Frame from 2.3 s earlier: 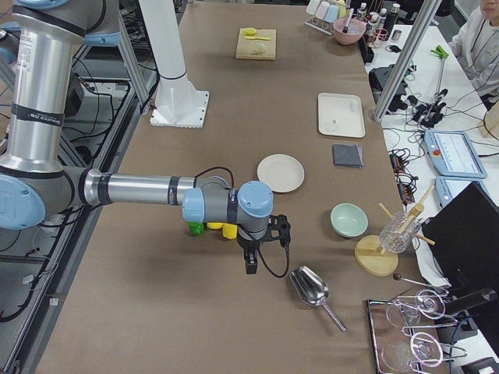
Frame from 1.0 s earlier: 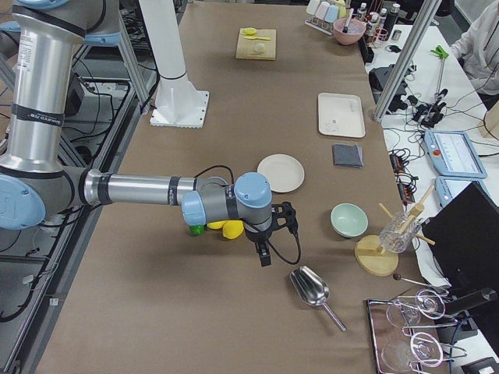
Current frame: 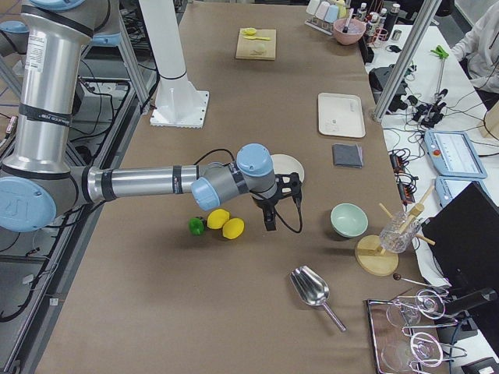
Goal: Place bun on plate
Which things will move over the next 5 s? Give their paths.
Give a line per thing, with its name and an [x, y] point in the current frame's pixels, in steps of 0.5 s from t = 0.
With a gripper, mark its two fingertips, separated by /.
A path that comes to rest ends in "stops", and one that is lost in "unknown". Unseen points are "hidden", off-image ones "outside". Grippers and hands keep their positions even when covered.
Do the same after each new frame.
round cream plate: [281, 173] [281, 173] [281, 173] [278, 171] [276, 168] [273, 159] [272, 138] [269, 123] [263, 114] [258, 106] [254, 100]
robot's left gripper: outside [285, 3]/[280, 5] [279, 5]/[274, 7] stops
robot's right gripper: [271, 201]/[273, 225] [268, 182]/[266, 203] [269, 177]/[265, 194] [272, 178]/[267, 190] [270, 181]/[266, 191] [268, 182]/[268, 183] [268, 163]/[268, 164] [260, 130]/[260, 131] [250, 113]/[250, 114] [250, 109]/[249, 111] [252, 97]/[248, 110]

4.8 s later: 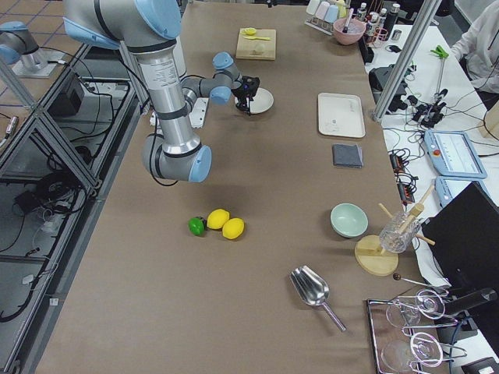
small pale bun: [260, 48] [260, 48] [260, 48] [260, 48] [260, 48] [260, 48] [260, 49] [261, 57] [262, 73] [261, 88] [257, 97]
robot's left gripper: [275, 6]/[270, 8] [275, 9]/[271, 12] [271, 21]/[269, 26] [266, 38]/[264, 43] [264, 43]/[262, 49] [263, 46]/[262, 50] [263, 49]/[262, 51] [267, 55]/[266, 56] [272, 71]/[272, 72] [262, 91]/[262, 92] [258, 97]/[258, 98]
robot's right gripper: [252, 103]/[249, 112] [256, 93]/[251, 108] [267, 103]/[264, 119] [272, 121]/[270, 139] [270, 137]/[270, 156] [270, 139]/[270, 158] [269, 141]/[270, 161] [265, 160]/[268, 180] [254, 196]/[259, 219] [237, 219]/[243, 244] [227, 229]/[233, 256]

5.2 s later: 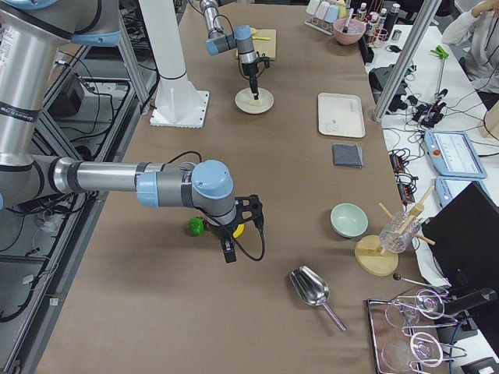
robot's left gripper: [257, 97]/[256, 100] [257, 88]/[257, 94] [273, 53]/[272, 61] [293, 6]/[288, 16] outside outside outside stops

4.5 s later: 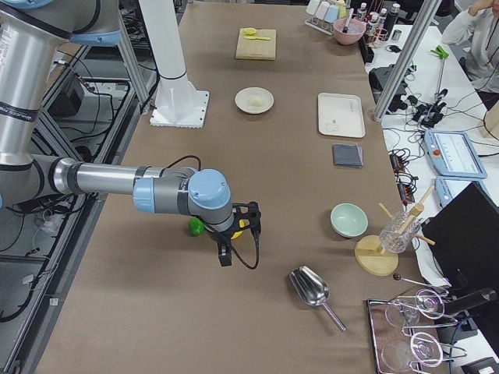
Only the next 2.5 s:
robot's right gripper: [226, 232]/[229, 260] [233, 228]/[233, 256] [238, 224]/[237, 252] stops

